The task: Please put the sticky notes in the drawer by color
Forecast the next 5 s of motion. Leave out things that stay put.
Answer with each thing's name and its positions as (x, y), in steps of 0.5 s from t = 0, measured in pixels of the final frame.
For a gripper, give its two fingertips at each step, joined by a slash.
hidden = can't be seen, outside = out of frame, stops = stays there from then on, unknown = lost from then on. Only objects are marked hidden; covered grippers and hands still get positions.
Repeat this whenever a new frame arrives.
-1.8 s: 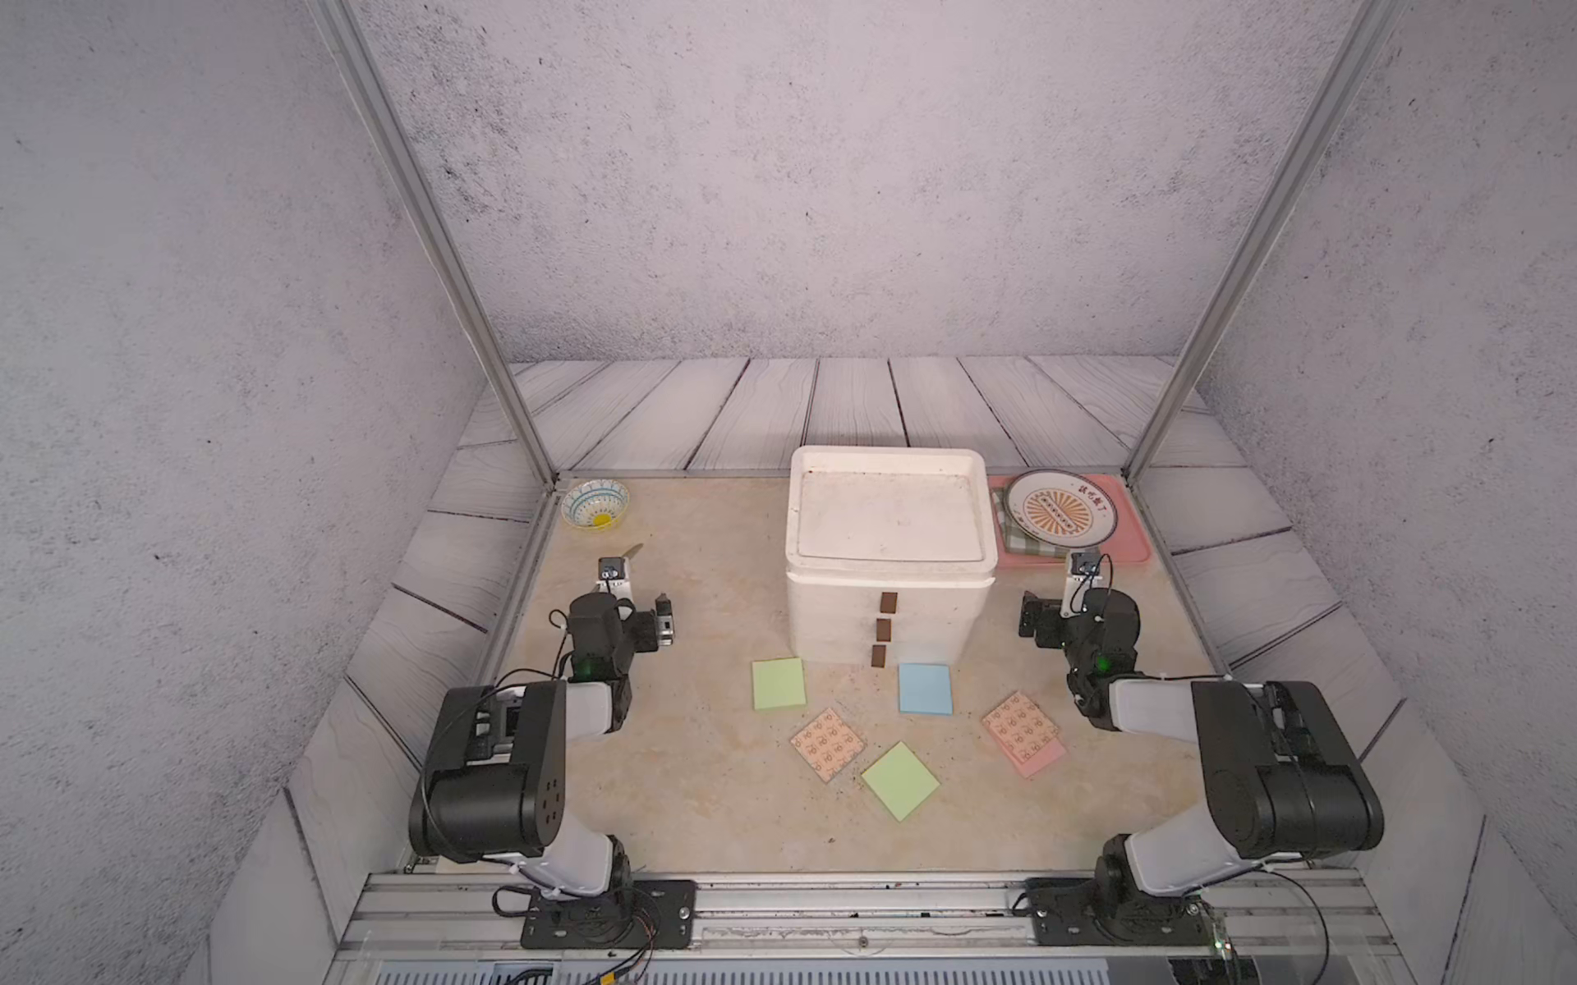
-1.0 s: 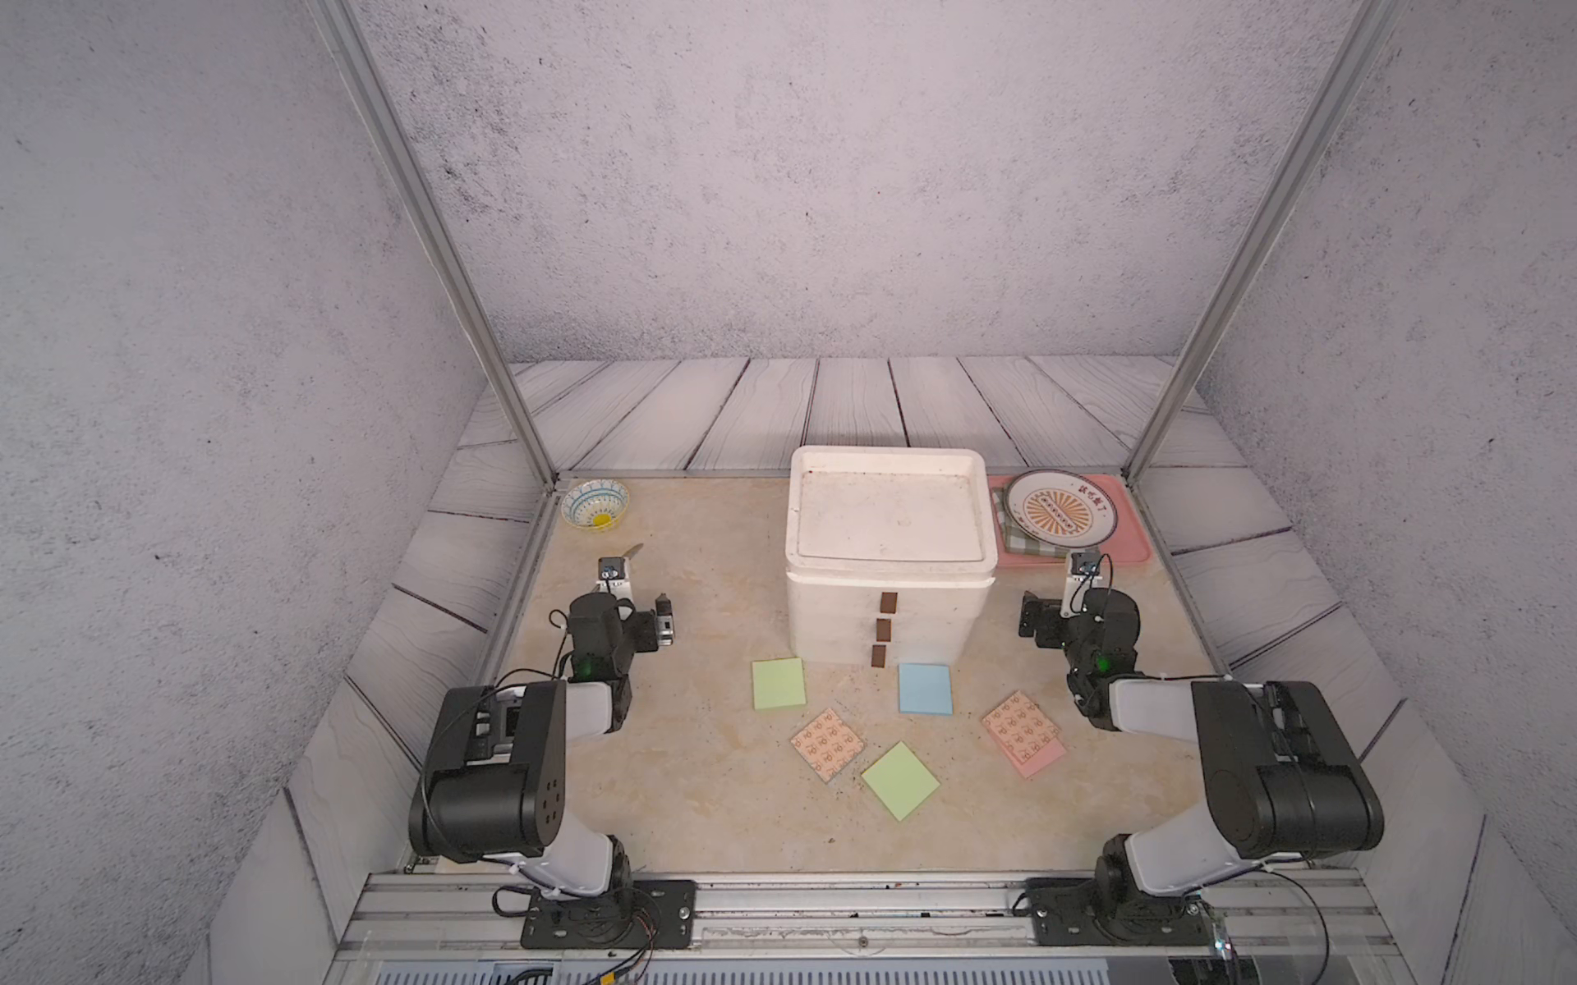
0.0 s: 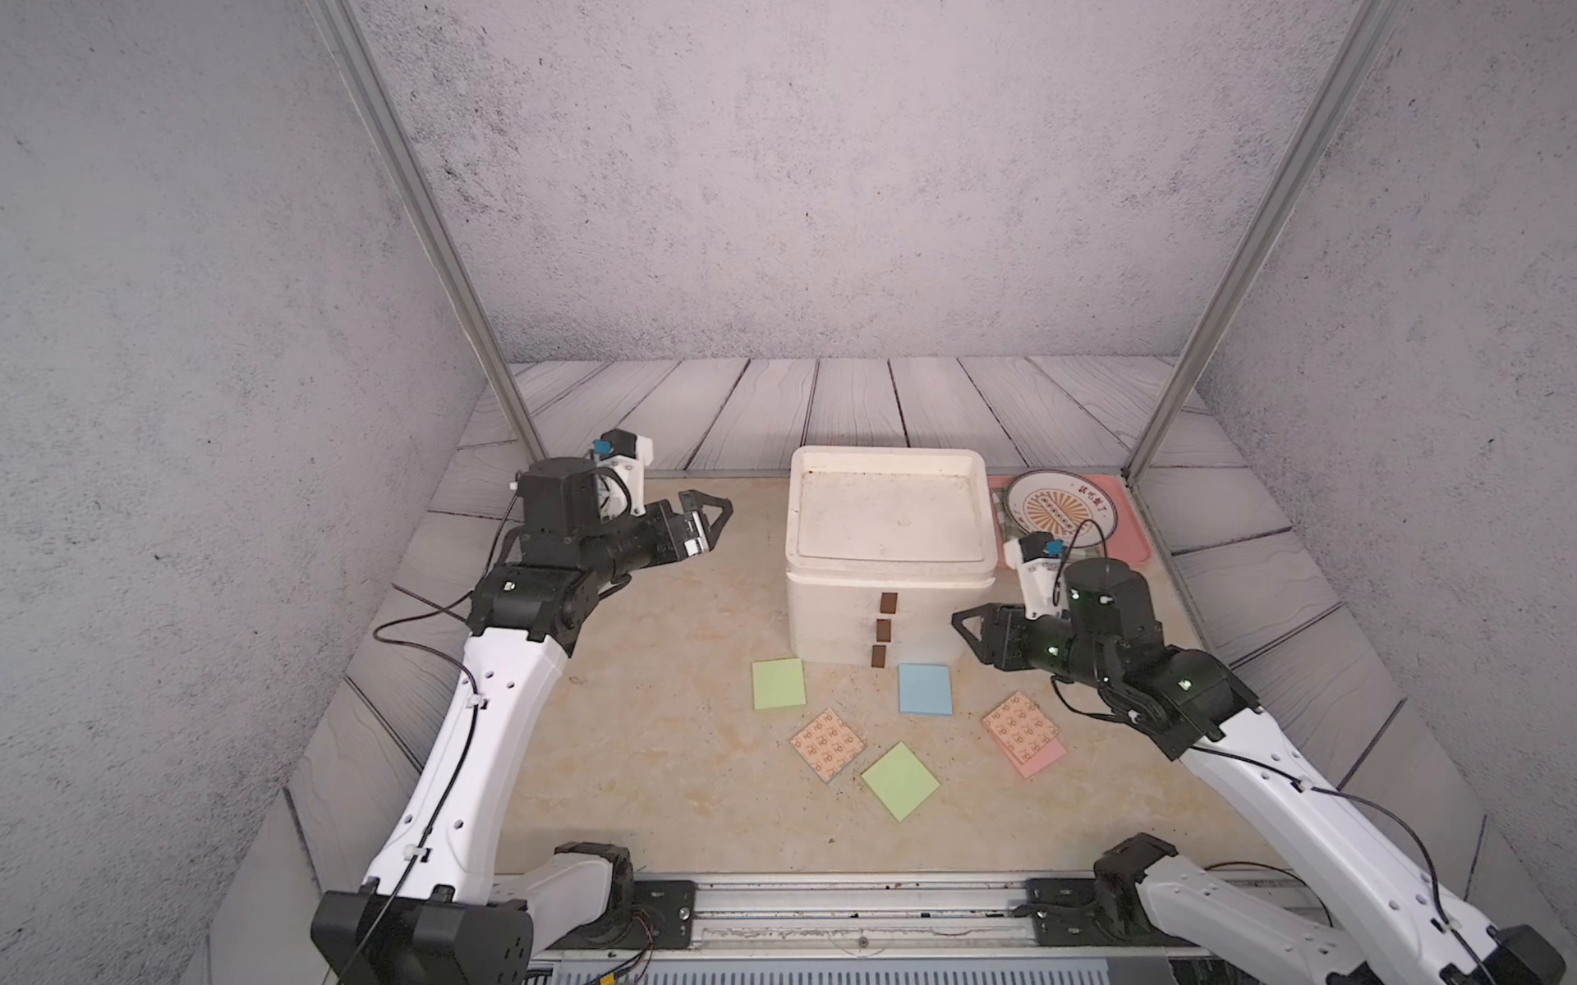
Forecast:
white three-drawer cabinet: (890, 554) (890, 554) (881, 533) (877, 525) (876, 526) (875, 527) (875, 527) (879, 532) (883, 539) (887, 544) (882, 530)
white top drawer with brown handle: (887, 561) (887, 561) (884, 535) (882, 525) (878, 527) (875, 529) (875, 529) (878, 535) (882, 541) (885, 547) (885, 531)
white middle drawer with brown handle: (882, 598) (882, 598) (880, 574) (880, 564) (875, 565) (872, 566) (872, 566) (874, 572) (876, 580) (877, 586) (880, 571)
robot's left gripper: (679, 519)/(729, 506) (749, 535)/(798, 525) (754, 543)/(802, 532) (767, 512)/(813, 501) (779, 495)/(806, 486) (779, 494)/(805, 485) (779, 493)/(804, 485) (779, 492)/(804, 483) (787, 495)/(812, 486) stops
robot's right gripper: (955, 616)/(982, 617) (904, 623)/(937, 622) (896, 587)/(930, 587) (883, 578)/(917, 575) (873, 559)/(906, 557) (869, 567)/(895, 567) (860, 575)/(885, 575) (874, 569)/(877, 569) (900, 572)/(902, 572) (901, 571)/(908, 571) (932, 559)/(943, 560)

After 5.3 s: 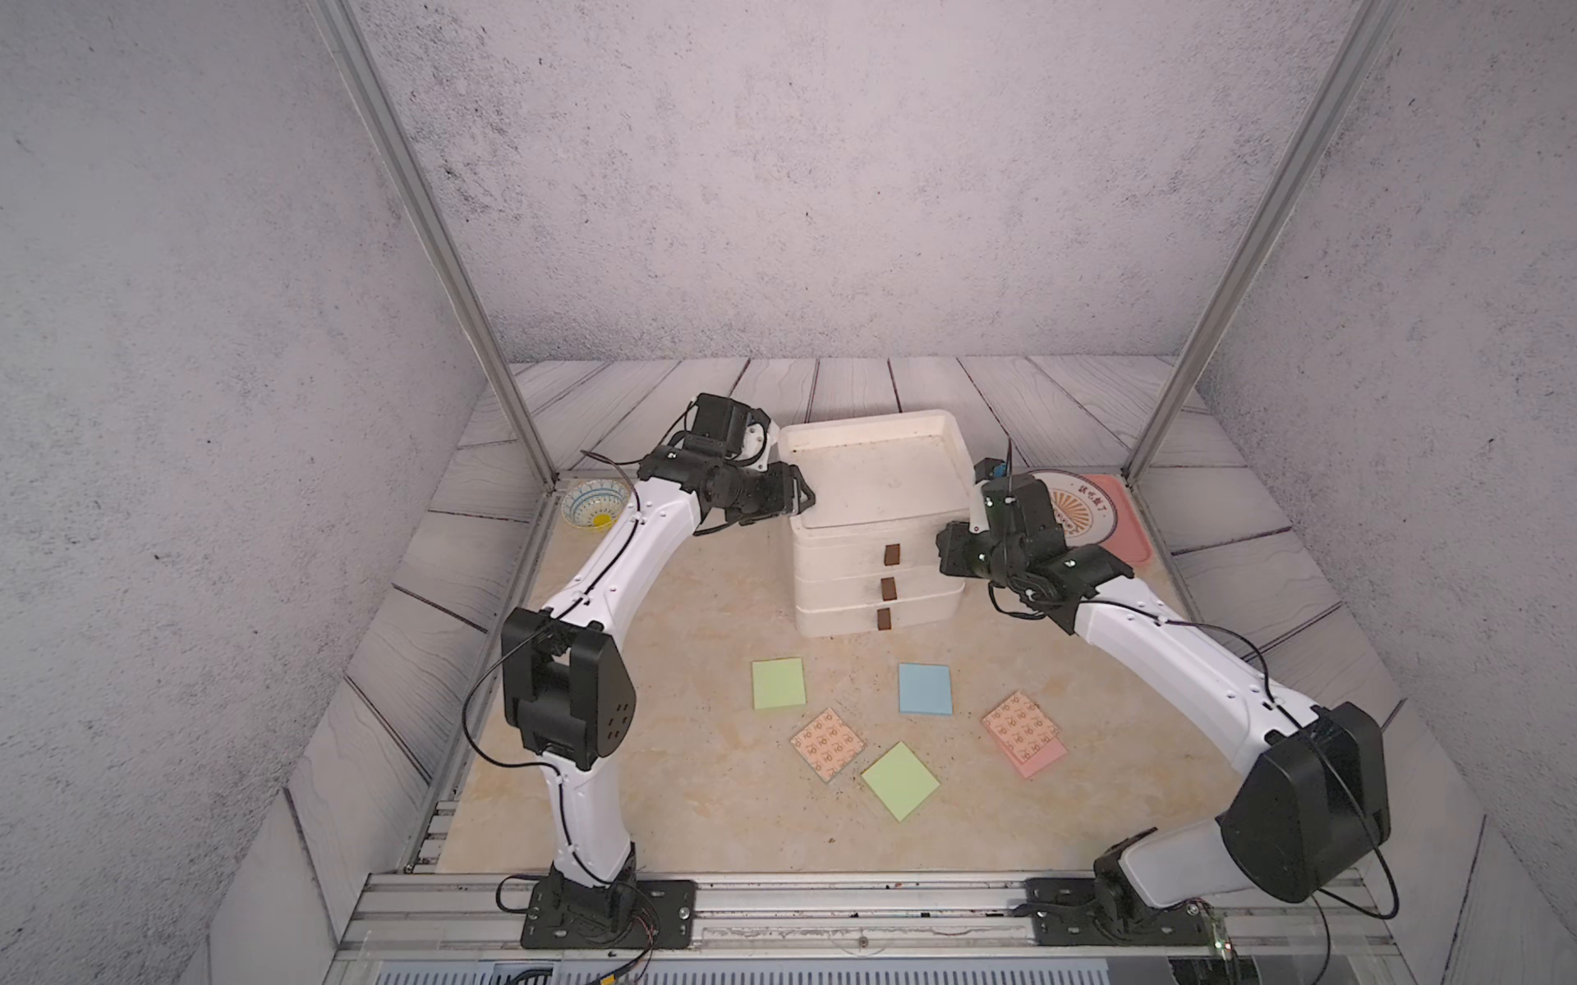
white top drawer with brown handle: (885, 522) (885, 522) (885, 522) (885, 522) (885, 523) (887, 533) (899, 562) stops
robot's left gripper: (783, 505)/(814, 498) (792, 455)/(821, 451) (841, 463)/(862, 460) (838, 470)/(859, 468) (838, 470)/(860, 468) (839, 471)/(861, 467) (842, 470)/(865, 465) (843, 470)/(867, 465) (842, 471)/(872, 466) (802, 467)/(844, 461) (655, 612)/(697, 589)
robot's right gripper: (938, 539)/(950, 540) (932, 536)/(945, 537) (922, 550)/(942, 551) (878, 556)/(905, 555) (882, 565)/(889, 565) (901, 577)/(904, 577) (922, 605)/(925, 605) (927, 613)/(938, 614) (949, 591)/(986, 592) (1013, 688)/(1085, 706) (993, 705)/(1057, 723)

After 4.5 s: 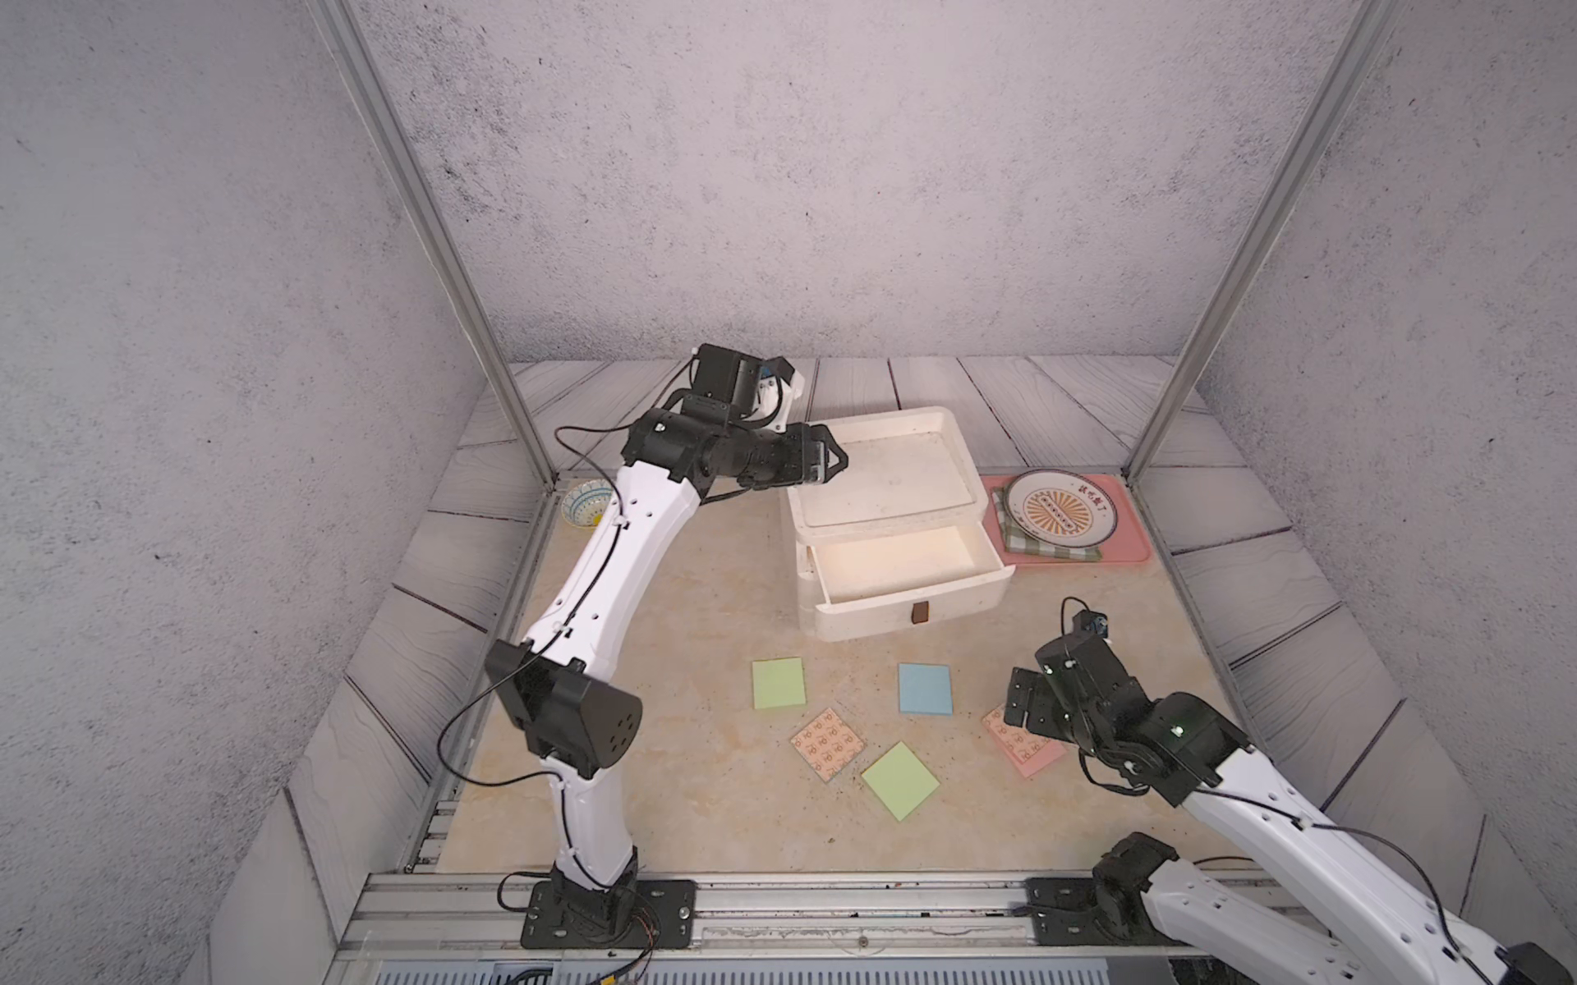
pink patterned sticky note pad: (1018, 726) (1016, 730) (1014, 734) (1013, 737) (1013, 738) (1013, 739) (1009, 730) (1018, 674) (981, 562) (925, 552) (929, 581)
robot's left gripper: (802, 467)/(844, 461) (655, 612)/(697, 589) (688, 643)/(726, 620) (701, 641)/(739, 621) (705, 641)/(742, 621) (712, 641)/(749, 621) (723, 646)/(760, 626) (726, 641)/(763, 622) (737, 583)/(776, 569) (741, 591)/(781, 577) (744, 593)/(785, 580)
robot's right gripper: (1013, 688)/(1085, 706) (993, 705)/(1057, 723) (983, 719)/(1046, 736) (980, 730)/(1046, 743) (973, 736)/(1039, 740) (982, 739)/(1034, 739) (985, 728)/(1033, 730) (997, 668)/(1045, 674) (956, 546)/(1004, 550) (893, 535)/(954, 536) (945, 570)/(1013, 572)

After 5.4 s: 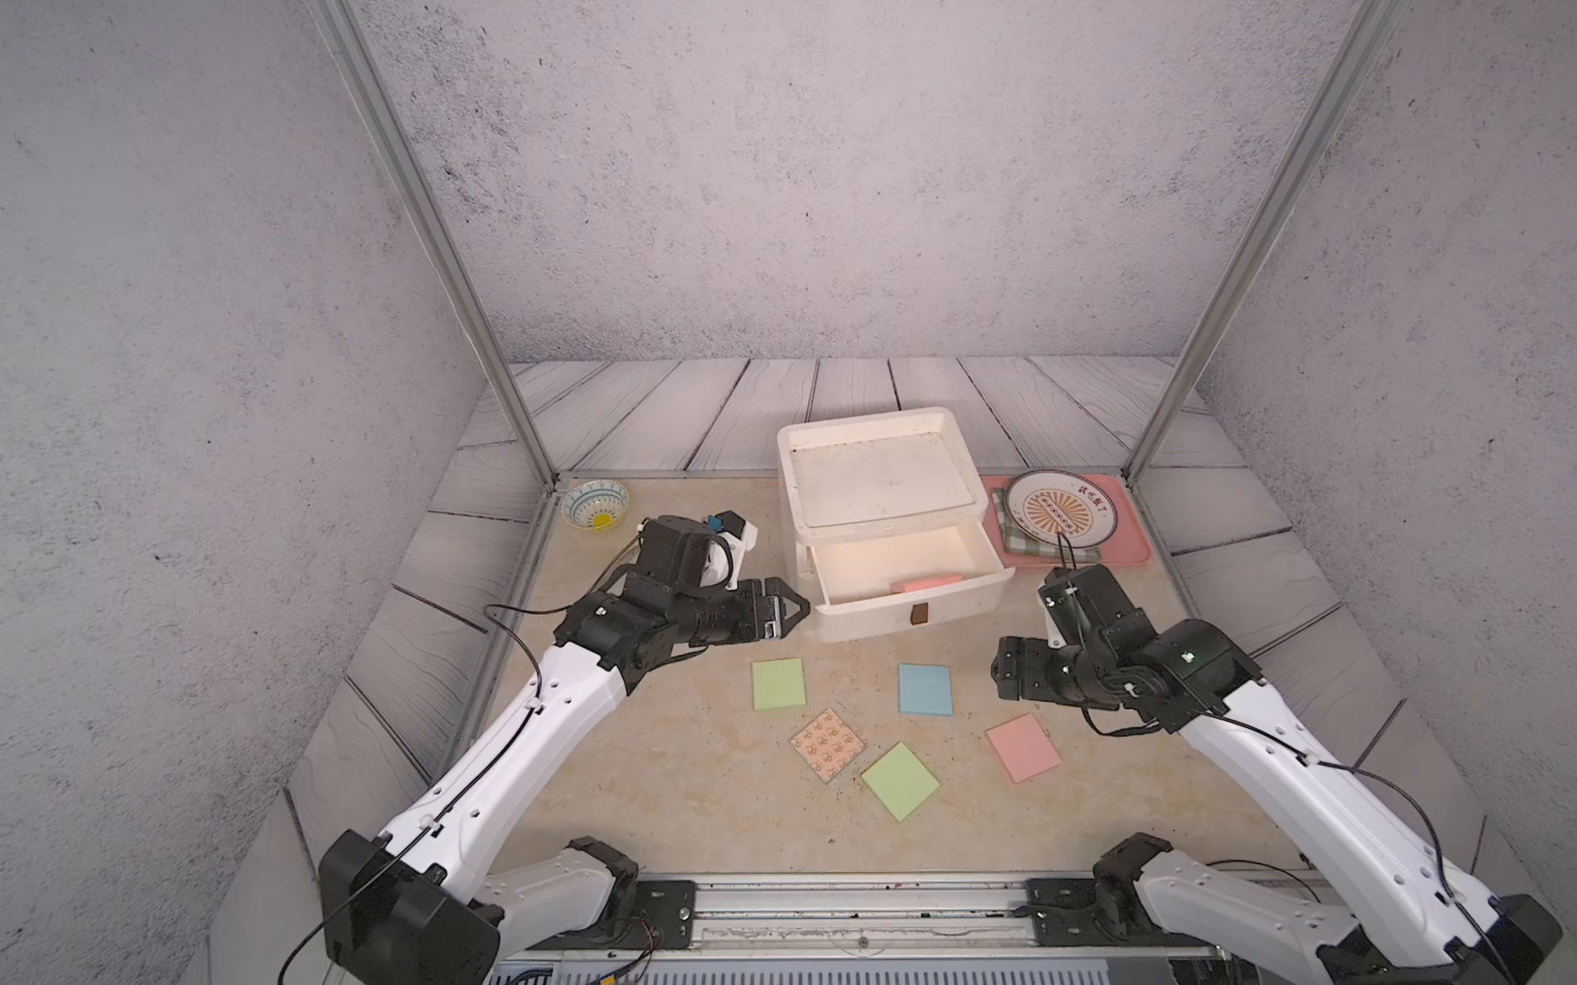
plain pink sticky note pad: (1023, 749) (1023, 749) (1019, 747) (1013, 745) (1008, 741) (1006, 740) (998, 736) (995, 736) (995, 742) (1020, 699) (966, 569)
robot's left gripper: (767, 613)/(808, 607) (836, 696)/(879, 703) (853, 731)/(898, 738) (863, 727)/(908, 734) (864, 728)/(910, 735) (864, 728)/(909, 736) (863, 726)/(908, 734) (859, 726)/(905, 735) (857, 727)/(902, 736) (869, 714)/(915, 721) (803, 625)/(850, 626)
robot's right gripper: (995, 670)/(1060, 678) (999, 736)/(1068, 760) (1000, 725)/(1061, 758) (999, 733)/(1061, 766) (989, 700)/(1048, 733) (992, 724)/(1057, 755) (980, 710)/(1038, 748) (976, 703)/(1031, 732) (984, 710)/(1025, 734) (1014, 654)/(1056, 681) (956, 524)/(999, 546)

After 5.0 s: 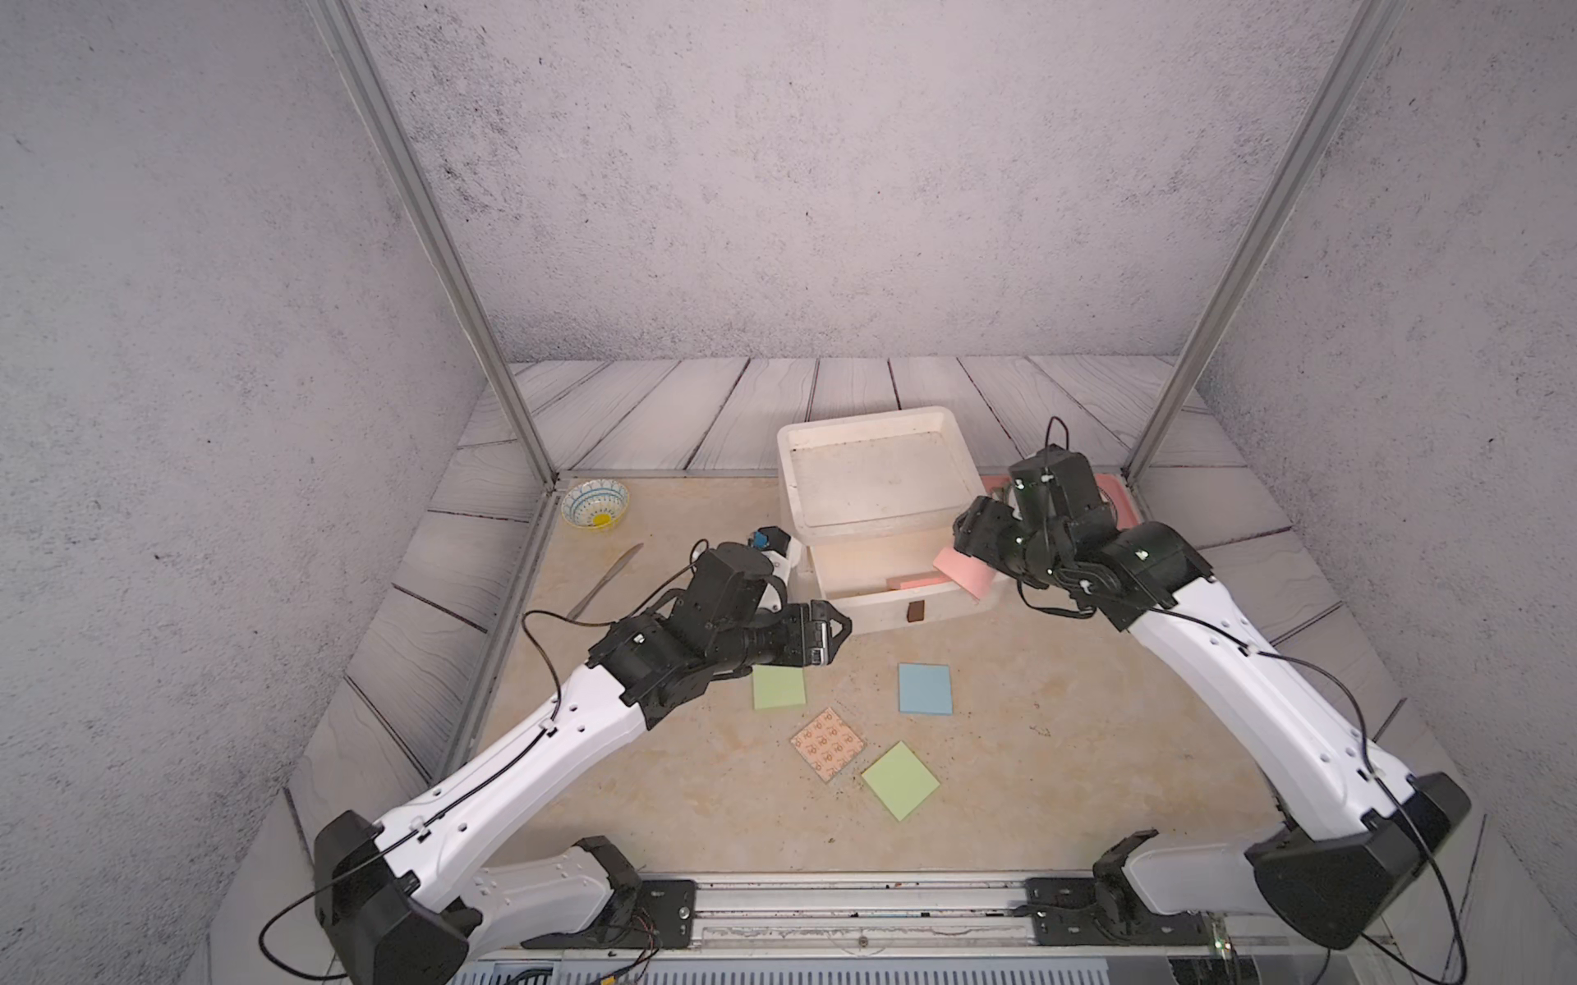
white three-drawer cabinet: (885, 522) (885, 522) (885, 522) (885, 522) (885, 522) (885, 522) (885, 522) (878, 515) (870, 506) stops
white top drawer with brown handle: (899, 571) (899, 571) (899, 571) (899, 571) (899, 571) (899, 571) (899, 571) (889, 549) (877, 522) (865, 495) (865, 495)
pink patterned sticky note pad: (924, 579) (924, 574) (907, 571) (870, 571) (854, 577) (853, 579) (853, 579) hidden hidden hidden hidden
plain pink sticky note pad: (966, 569) (894, 534) (884, 546) (882, 557) (906, 569) (912, 571) (912, 571) hidden hidden hidden hidden
robot's left gripper: (803, 625)/(850, 626) (781, 637)/(829, 637) (778, 646)/(825, 646) (779, 647)/(826, 647) (782, 648)/(829, 647) (753, 619)/(800, 614) (788, 463)/(823, 457) (834, 476)/(853, 473) (838, 478)/(855, 476) (827, 478)/(846, 476) (809, 485)/(835, 482)
robot's right gripper: (956, 524)/(999, 546) (883, 491)/(926, 505) (858, 491)/(902, 500) (835, 513)/(893, 519) (881, 517)/(922, 518) (902, 631)/(928, 631) (899, 632)/(923, 632) (896, 637)/(916, 637) (885, 596)/(906, 596) (849, 518)/(850, 518) (877, 532)/(888, 533)

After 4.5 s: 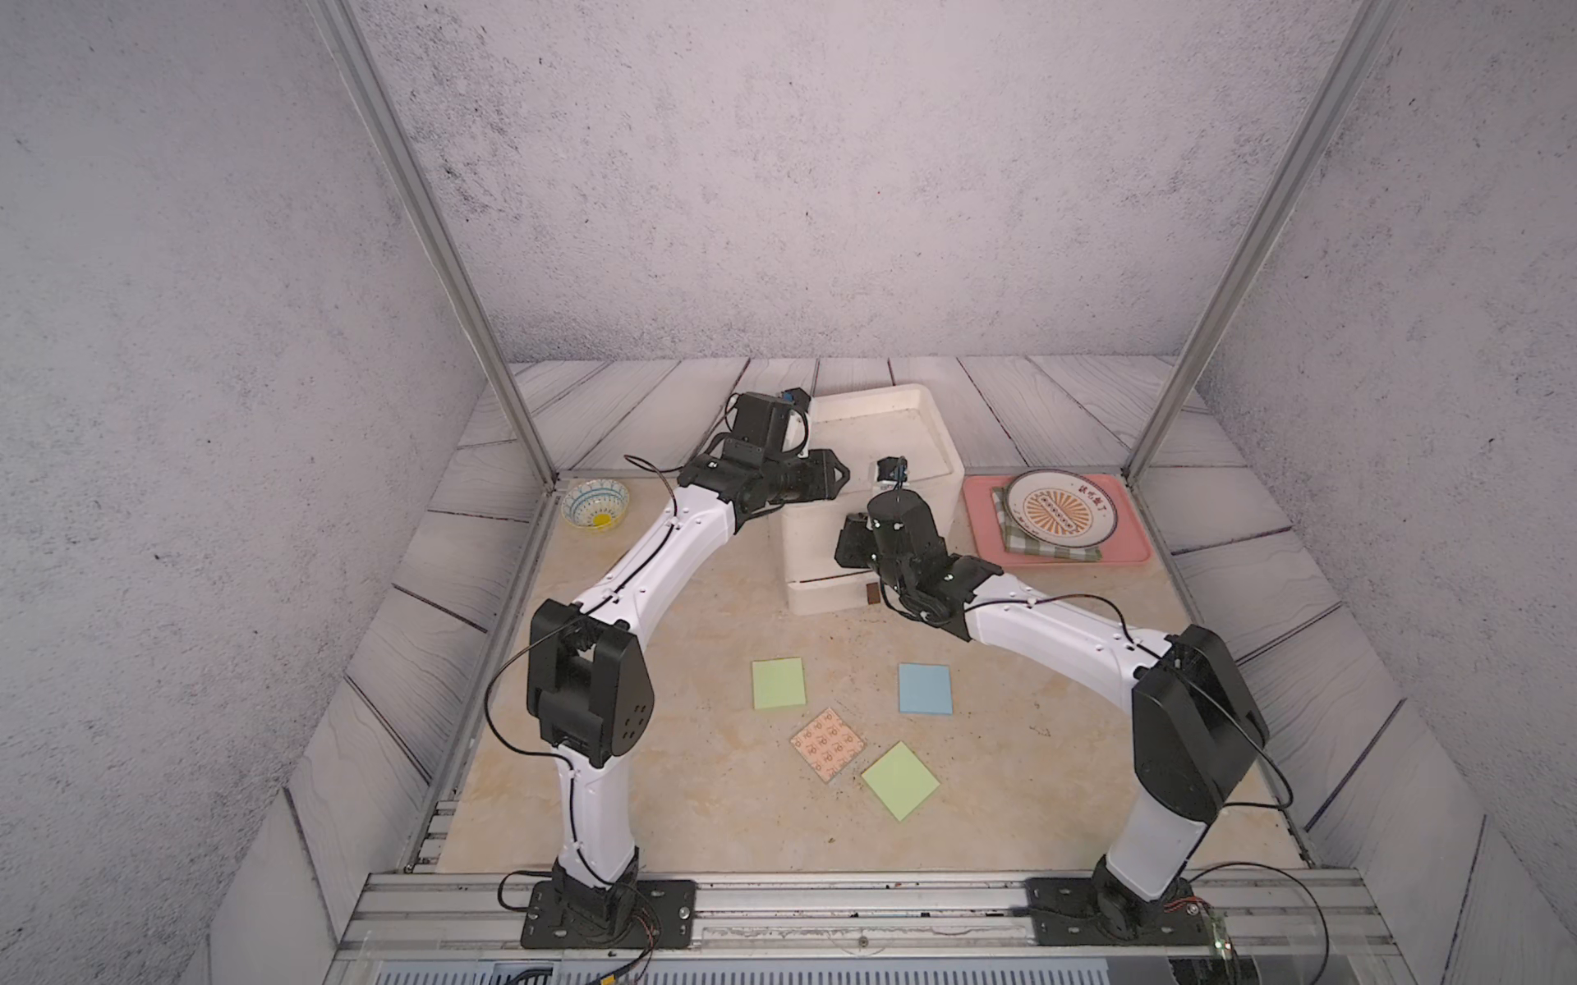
white middle drawer with brown handle: (865, 534) (865, 534) (865, 534) (865, 534) (865, 534) (865, 529) (865, 529) (873, 551) (892, 579) stops
robot's left gripper: (827, 478)/(846, 476) (809, 485)/(835, 482) (792, 457)/(827, 453) (820, 460)/(851, 454) (832, 461)/(862, 457) (832, 462)/(861, 458) (831, 462)/(861, 459) (831, 463)/(861, 460) (836, 465)/(865, 462) stops
robot's right gripper: (849, 518)/(850, 518) (877, 532)/(888, 533) (888, 595)/(923, 595) (861, 571)/(894, 572) (862, 572)/(888, 571) (856, 565)/(874, 564) (864, 560)/(866, 560) (879, 576)/(881, 576) (911, 610)/(913, 610) (918, 619)/(920, 619) (915, 611)/(937, 608)

